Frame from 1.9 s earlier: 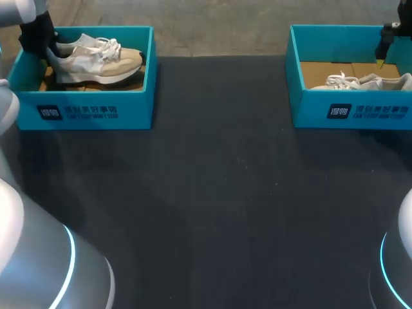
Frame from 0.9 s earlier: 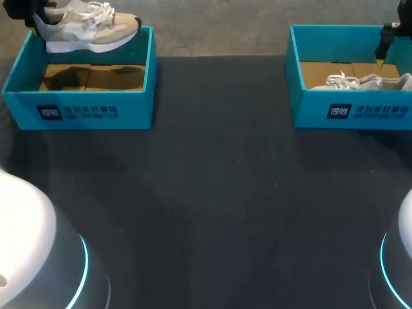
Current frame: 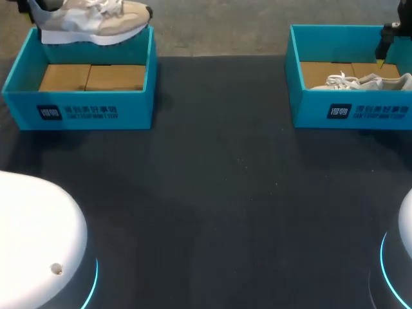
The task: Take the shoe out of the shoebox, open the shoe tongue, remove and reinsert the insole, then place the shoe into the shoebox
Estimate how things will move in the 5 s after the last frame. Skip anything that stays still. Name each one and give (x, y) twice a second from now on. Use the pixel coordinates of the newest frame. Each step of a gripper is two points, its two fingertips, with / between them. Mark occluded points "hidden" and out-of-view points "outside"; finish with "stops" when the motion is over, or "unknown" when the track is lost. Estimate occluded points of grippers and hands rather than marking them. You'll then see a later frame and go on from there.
beige and white sneaker: (88, 19) (97, 38) (120, 65) (148, 98) (175, 130) (189, 160) (198, 180) (208, 195) (213, 199) (215, 201) (216, 201)
robot's left gripper: (39, 21)/(32, 20) (44, 42)/(37, 42) (60, 69)/(52, 68) (88, 97)/(81, 96) (112, 128)/(104, 127) (125, 155)/(118, 155) (136, 177)/(129, 177) (147, 192)/(140, 192) (153, 196)/(146, 196) (158, 196)/(148, 195) (173, 186)/(139, 187)

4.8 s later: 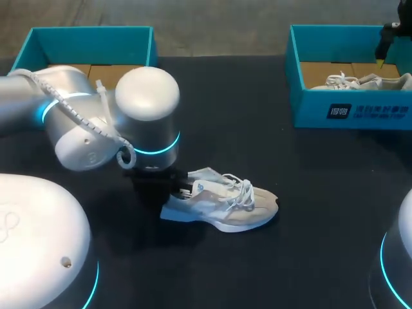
robot's left gripper: (169, 191)/(145, 191) (167, 174)/(131, 180) (157, 154)/(122, 169) (154, 156)/(125, 184) (134, 149)/(111, 181) (124, 154)/(106, 188) (121, 156)/(104, 191) (121, 163)/(107, 197) (112, 166)/(100, 195) (107, 171)/(98, 200) (108, 171)/(100, 199)

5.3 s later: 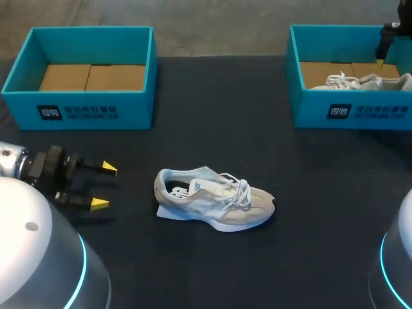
robot's left gripper: (115, 173)/(108, 201) (128, 170)/(121, 197) (141, 170)/(134, 196) (152, 173)/(144, 199) (163, 176)/(155, 203) (172, 179)/(164, 205) (179, 182)/(172, 209) (183, 183)/(176, 209) (186, 185)/(179, 211) stops

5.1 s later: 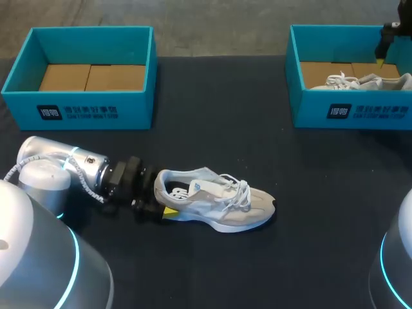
robot's right gripper: (380, 67)/outside (356, 64)/(394, 67) (309, 92)/(347, 98) (282, 115)/(318, 125) (284, 117)/(320, 128) (259, 123)/(296, 130) (222, 146)/(260, 151) (209, 150)/(247, 154) (195, 160)/(233, 161) (184, 176)/(221, 174) (181, 183)/(216, 178)

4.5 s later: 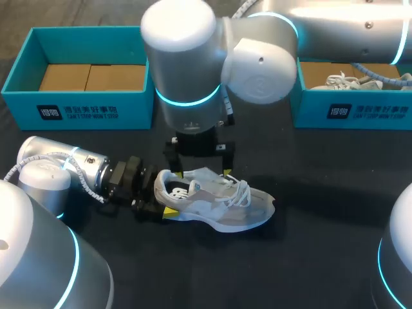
robot's right gripper: (184, 176)/(221, 174) (181, 183)/(216, 178) (182, 187)/(216, 179) (186, 189)/(218, 179) (190, 194)/(221, 182) (192, 196)/(222, 183) (196, 191)/(227, 179) (201, 189)/(234, 178) (212, 186)/(227, 182) (214, 183)/(220, 182) (220, 182)/(221, 182)

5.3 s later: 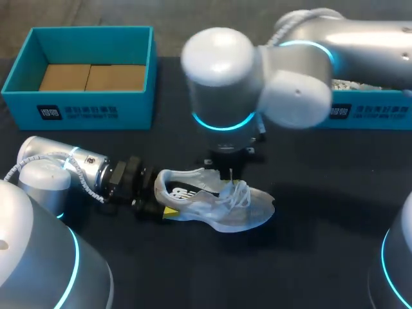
robot's right gripper: (230, 182)/(231, 182) (252, 181)/(253, 181) (265, 187)/(266, 188) (270, 194)/(272, 196) (249, 168)/(273, 185) (227, 148)/(257, 159) (215, 144)/(217, 144) (200, 148)/(200, 148) (200, 156)/(200, 156) (201, 154)/(201, 154) (192, 162)/(192, 162)

